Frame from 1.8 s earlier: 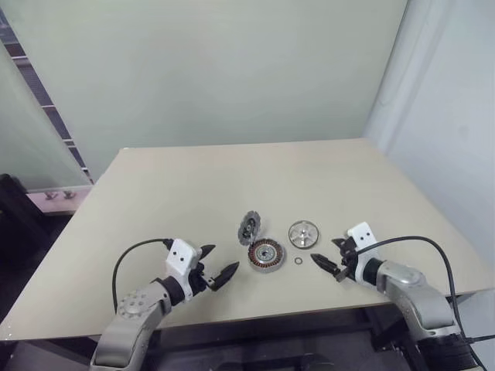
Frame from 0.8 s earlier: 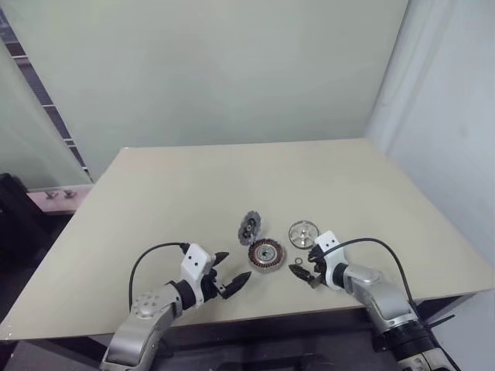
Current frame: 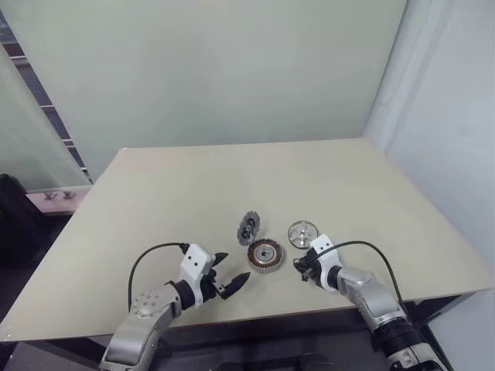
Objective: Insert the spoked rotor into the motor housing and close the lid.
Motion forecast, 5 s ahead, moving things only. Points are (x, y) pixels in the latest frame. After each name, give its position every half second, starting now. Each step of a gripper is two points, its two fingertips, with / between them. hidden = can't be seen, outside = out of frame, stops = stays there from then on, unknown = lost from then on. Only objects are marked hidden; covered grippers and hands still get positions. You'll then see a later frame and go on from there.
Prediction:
small metal ring: (297, 261) (294, 250) (274, 241) (267, 247) (265, 252) stops
left gripper: (229, 254)/(251, 273) (224, 253)/(246, 271) (218, 251)/(240, 269) (215, 251)/(237, 268) stops
right gripper: (294, 264)/(299, 259) (290, 252)/(295, 247) (271, 243)/(275, 239) (264, 249)/(269, 244) (263, 254)/(267, 250) (263, 254)/(267, 250) (263, 254)/(268, 250) (263, 255)/(268, 250) (260, 256)/(268, 248) (252, 254)/(269, 238) (259, 251)/(267, 244)

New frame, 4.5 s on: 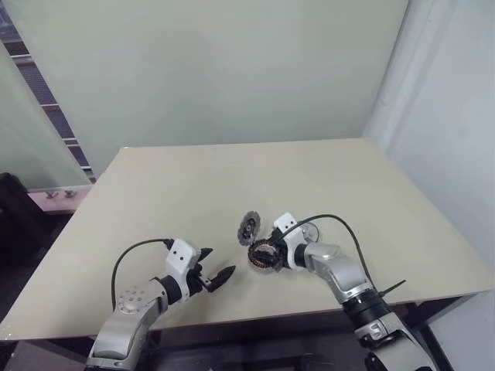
spoked rotor: (304, 234) (304, 234) (304, 234) (304, 234) (304, 234) (301, 231) (283, 229) (268, 239) (263, 246) (264, 249) (264, 252)
right gripper: (252, 254)/(269, 238) (259, 251)/(267, 244) (279, 232)/(285, 236) (299, 227)/(304, 235) (299, 229)/(304, 237) (300, 226)/(304, 230) (287, 223)/(290, 227) (272, 233)/(275, 237) (268, 238)/(271, 242) (271, 236)/(275, 240) (275, 235)/(278, 238)

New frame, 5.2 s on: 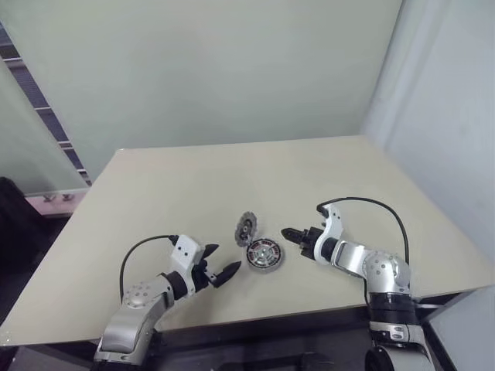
spoked rotor: (265, 253) (265, 253) (265, 253) (265, 253) (265, 253) (265, 253) (265, 253) (265, 257) (265, 261) (263, 265) (260, 265)
motor housing with copper coils: (266, 256) (266, 256) (266, 256) (266, 256) (266, 256) (266, 256) (266, 256) (266, 260) (266, 265) (264, 270) (260, 269)
gray motor lid: (247, 229) (247, 229) (247, 229) (247, 229) (247, 229) (247, 229) (247, 229) (257, 231) (267, 235) (275, 237) (272, 237)
left gripper: (220, 245)/(241, 261) (220, 244)/(242, 260) (219, 243)/(241, 260) (223, 245)/(244, 261) (225, 244)/(247, 261) (225, 249)/(247, 266) (225, 249)/(247, 266) (219, 247)/(242, 263) (212, 245)/(235, 260) (207, 243)/(230, 257) (207, 244)/(230, 257)
right gripper: (281, 231)/(284, 235) (266, 234)/(268, 238) (265, 247)/(268, 244) (275, 259)/(283, 246) (280, 277)/(283, 248) (277, 286)/(278, 249) (272, 274)/(275, 246) (266, 274)/(272, 246) (260, 279)/(271, 249) (252, 282)/(269, 252) (246, 280)/(266, 252)

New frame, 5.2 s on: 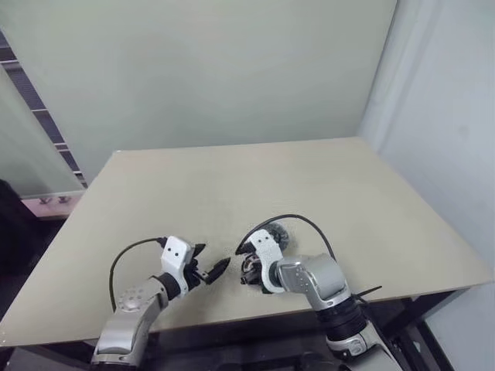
spoked rotor: (258, 265) (260, 269) (260, 269) (260, 269) (262, 266) (266, 266) (264, 272) (260, 277) (257, 279) stops
motor housing with copper coils: (259, 269) (261, 272) (261, 272) (261, 272) (263, 270) (266, 270) (264, 275) (261, 280) (258, 282) stops
gray motor lid: (271, 237) (271, 241) (271, 240) (271, 240) (276, 242) (285, 247) (287, 253) (283, 256) (281, 258) (280, 260) (272, 264)
left gripper: (207, 244)/(230, 257) (206, 247)/(229, 262) (213, 266)/(233, 285) (221, 275)/(239, 297) (225, 280)/(242, 303) (222, 279)/(240, 300) (217, 276)/(237, 295) (218, 274)/(237, 294) (218, 272)/(238, 292) (218, 271)/(237, 291) (215, 271)/(234, 291)
right gripper: (244, 280)/(265, 252) (234, 294)/(257, 256) (265, 306)/(269, 263) (273, 306)/(273, 263) (272, 297)/(272, 259) (266, 288)/(269, 254) (259, 291)/(266, 258) (249, 299)/(257, 263) (244, 280)/(253, 248) (271, 240)/(281, 216) (291, 245)/(299, 222)

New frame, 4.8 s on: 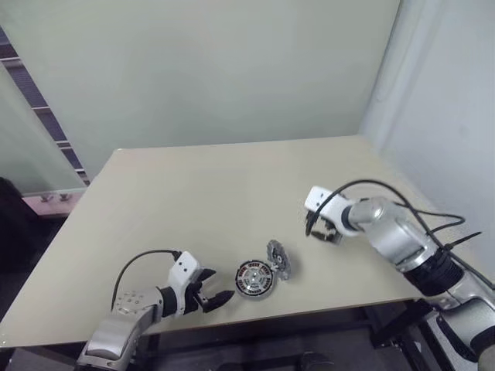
gray motor lid: (278, 260) (263, 271) (258, 276) (259, 276) (258, 276) (257, 277) (257, 276) (256, 276) (252, 273) (251, 270) (252, 274)
left gripper: (217, 271)/(235, 291) (212, 271)/(231, 291) (211, 272)/(230, 292) (213, 273)/(229, 289) (220, 280)/(222, 282) stops
right gripper: (309, 233)/(318, 208) (262, 264)/(270, 243) (254, 270)/(263, 247) (257, 277)/(265, 249) (257, 284)/(263, 256) (255, 287)/(259, 261) (252, 286)/(259, 261) (250, 285)/(259, 260) (245, 279)/(259, 257) (243, 276)/(257, 256) (244, 282)/(254, 260)

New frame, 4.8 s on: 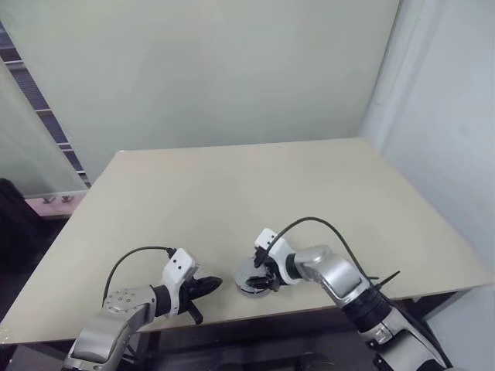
gray motor lid: (253, 274) (251, 274) (253, 275) (255, 275) (256, 275) (256, 275) (256, 276) (254, 277) (250, 279) (246, 278) (243, 277)
left gripper: (221, 279)/(223, 281) (220, 278)/(223, 281) (228, 276)/(230, 278) (235, 273)/(237, 276) (241, 271)/(243, 274) (241, 271)/(243, 273) (241, 270)/(243, 272) (239, 269)/(241, 272) (236, 269)/(238, 271) (233, 268)/(234, 271) (219, 262)/(231, 272)
right gripper: (245, 282)/(255, 260) (243, 282)/(252, 260) (245, 283)/(254, 260) (247, 283)/(255, 261) (248, 284)/(258, 261) (251, 274)/(268, 254) (255, 268)/(272, 266) (255, 267)/(272, 277) (251, 272)/(264, 281) (252, 274)/(259, 278) (252, 274)/(259, 278)

